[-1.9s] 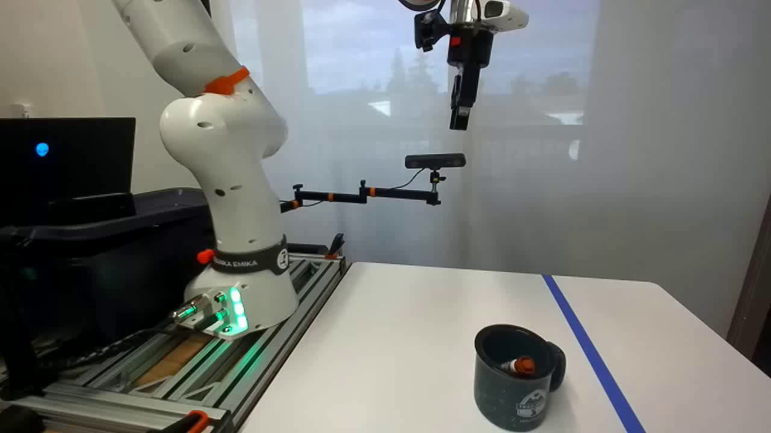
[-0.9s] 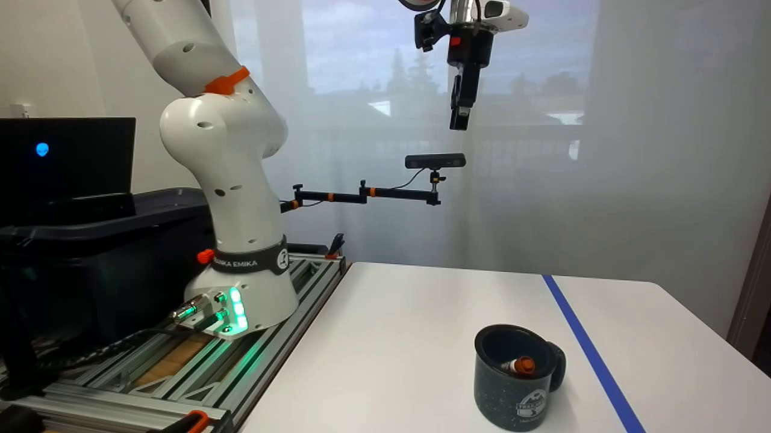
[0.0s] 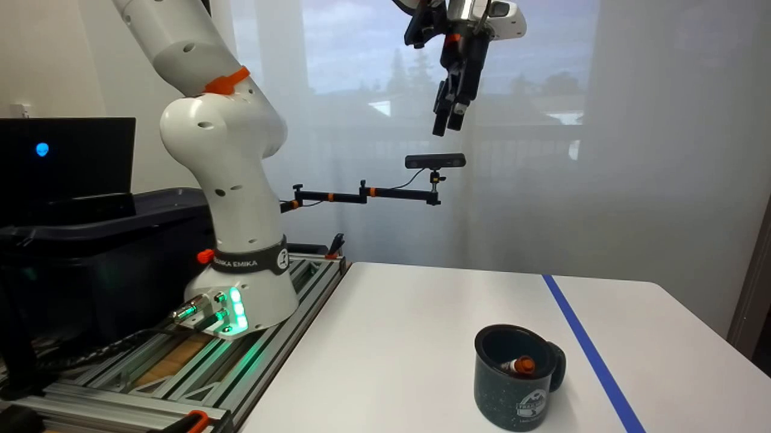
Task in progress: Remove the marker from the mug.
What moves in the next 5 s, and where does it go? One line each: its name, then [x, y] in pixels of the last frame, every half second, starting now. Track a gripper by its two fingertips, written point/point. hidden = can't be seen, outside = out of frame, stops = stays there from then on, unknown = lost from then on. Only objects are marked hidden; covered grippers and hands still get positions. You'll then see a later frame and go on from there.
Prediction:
gripper: [454, 129]/[438, 136] [450, 131]/[433, 139] [485, 136]/[447, 154] [512, 178]/[462, 192] [519, 189]/[466, 200] [518, 232]/[459, 233] [512, 266]/[447, 261] [530, 278]/[462, 276] [544, 302]/[477, 300] [542, 330]/[498, 328] [536, 346]/[500, 342]

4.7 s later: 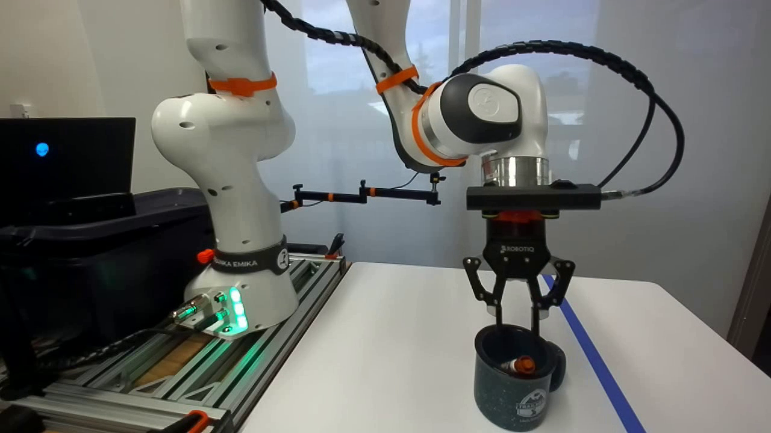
marker with orange cap: [513, 367] [513, 367] [513, 367] [523, 351] [532, 335] [539, 277] [523, 252] [499, 266] [486, 295] [484, 313] [483, 322]
gripper: [535, 338]/[502, 335] [539, 349]/[500, 345] [534, 361]/[505, 357] [528, 375]/[499, 370] [541, 351]/[526, 349] [556, 274]/[541, 274] [534, 250]/[522, 250] [504, 272]/[495, 272] [492, 301]/[483, 301] [491, 318]/[482, 318] [510, 319]/[480, 321]

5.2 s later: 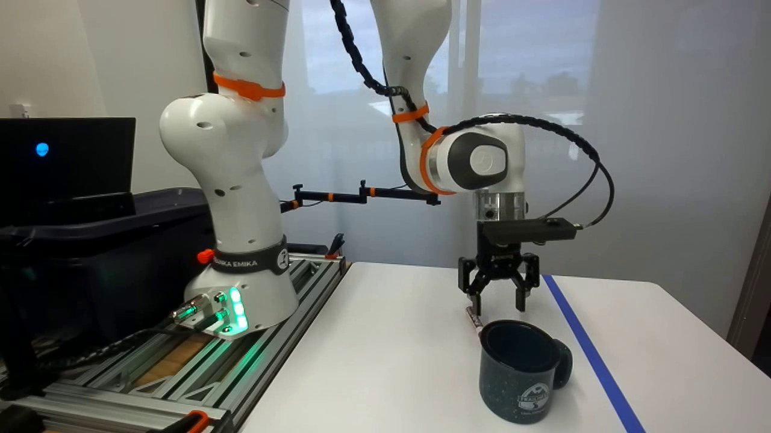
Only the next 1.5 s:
gripper: [519, 310]/[480, 314] [529, 279]/[478, 278] [515, 252]/[461, 240] [504, 245]/[455, 230]

